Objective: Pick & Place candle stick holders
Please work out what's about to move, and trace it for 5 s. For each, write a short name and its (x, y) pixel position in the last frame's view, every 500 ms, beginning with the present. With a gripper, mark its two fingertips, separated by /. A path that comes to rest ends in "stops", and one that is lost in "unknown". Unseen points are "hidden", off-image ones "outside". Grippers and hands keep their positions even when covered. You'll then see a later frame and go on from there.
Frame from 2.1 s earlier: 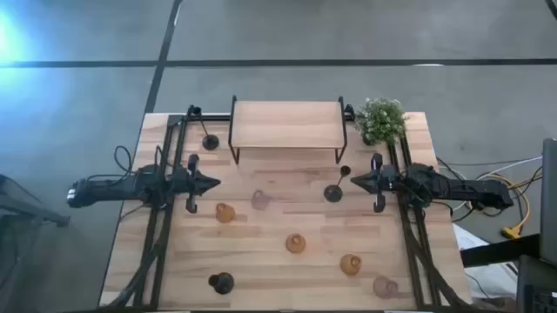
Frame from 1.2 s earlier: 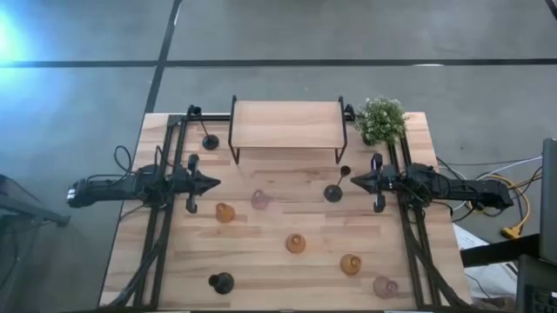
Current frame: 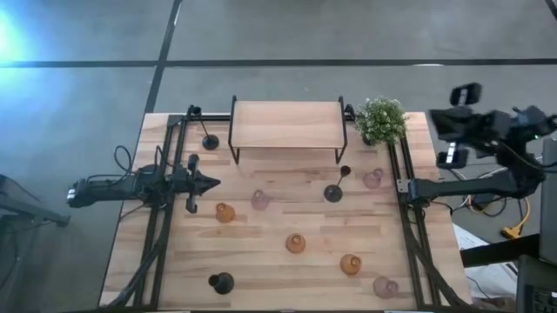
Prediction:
tall black candlestick holder: (337, 185) (337, 185) (337, 185) (337, 185) (337, 185) (334, 184) (330, 165) (329, 121) (328, 93) stops
robot's right gripper: (418, 114)/(418, 114) (383, 164)/(383, 164) (357, 181)/(357, 181) (348, 189)/(349, 188) (340, 186)/(344, 179) (335, 177)/(335, 176) (332, 148)/(332, 148) (328, 95)/(329, 95) (323, 76)/(323, 75) (326, 71)/(326, 71) (328, 75)/(328, 75)

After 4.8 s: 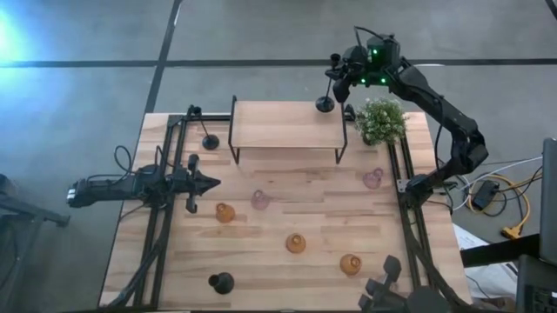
robot's left gripper: (221, 183)/(221, 184) (221, 183)/(221, 184) (221, 183)/(221, 184) (221, 183)/(221, 184) (221, 183)/(221, 184) (221, 183)/(221, 184) (221, 183)/(221, 184) (221, 183)/(221, 184) (221, 177)/(221, 178) (220, 173)/(220, 174) (218, 168)/(219, 168)
robot's right gripper: (326, 73)/(326, 73) (329, 75)/(330, 75) (329, 77)/(329, 77) (329, 82)/(330, 81) (328, 86)/(333, 80) (331, 93)/(339, 82) (345, 92)/(354, 79) (360, 108)/(366, 98) (379, 121)/(380, 116) (377, 138)/(377, 137) (373, 147)/(373, 147)

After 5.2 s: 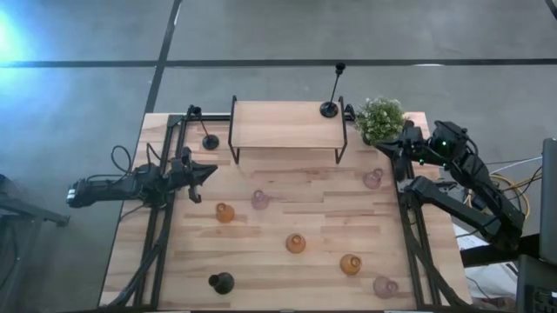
tall black candlestick holder: (205, 131) (205, 131) (205, 131) (205, 131) (205, 131) (205, 131) (205, 131) (205, 131) (205, 131) (205, 127) (205, 112)
robot's left gripper: (218, 168)/(219, 168) (218, 168)/(219, 168) (218, 166)/(218, 167) (205, 150)/(205, 151) (197, 140)/(202, 143) (187, 137)/(199, 140) (192, 129)/(203, 132) (198, 126)/(208, 130) (199, 122)/(209, 125) (203, 121)/(204, 122) (205, 104)/(206, 105)

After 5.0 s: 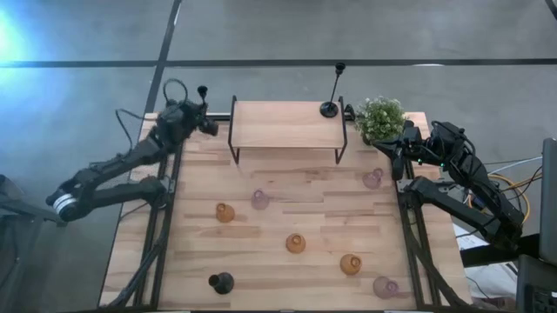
tall black candlestick holder: (205, 112) (222, 90) (246, 91) (243, 91) stops
robot's left gripper: (205, 104)/(206, 105) (223, 82)/(224, 83) (247, 82)/(247, 83) (244, 82)/(244, 83) (244, 83)/(245, 84) (243, 84)/(243, 84) (243, 84)/(245, 86) (243, 84)/(246, 88) (241, 82)/(247, 91) (227, 85)/(235, 96) (198, 106)/(205, 118)

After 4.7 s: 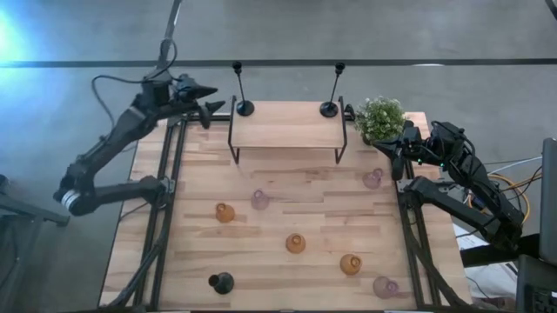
robot's left gripper: (217, 90)/(224, 102) (195, 114)/(200, 128) (219, 133)/(218, 150) (241, 175)/(236, 193) (226, 210)/(218, 226) (194, 231)/(183, 241) (201, 248)/(188, 257) (213, 249)/(202, 259) (222, 263)/(209, 272) (220, 279)/(206, 287) (224, 284)/(211, 291)

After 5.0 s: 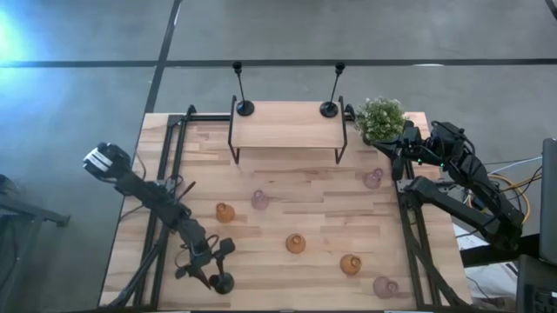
short black candlestick holder: (222, 283) (222, 283) (231, 283) (260, 265) (295, 221) (305, 180) (302, 148) (298, 115) (296, 105) (292, 101) (289, 99)
robot's left gripper: (224, 284)/(211, 291) (222, 289)/(216, 293) (226, 290)/(225, 291) (261, 275)/(260, 276) (303, 209)/(303, 210) (322, 169)/(322, 170) (306, 123)/(306, 124) (301, 106)/(302, 107) (296, 95)/(297, 96) (290, 91)/(291, 92) (288, 90)/(288, 90)

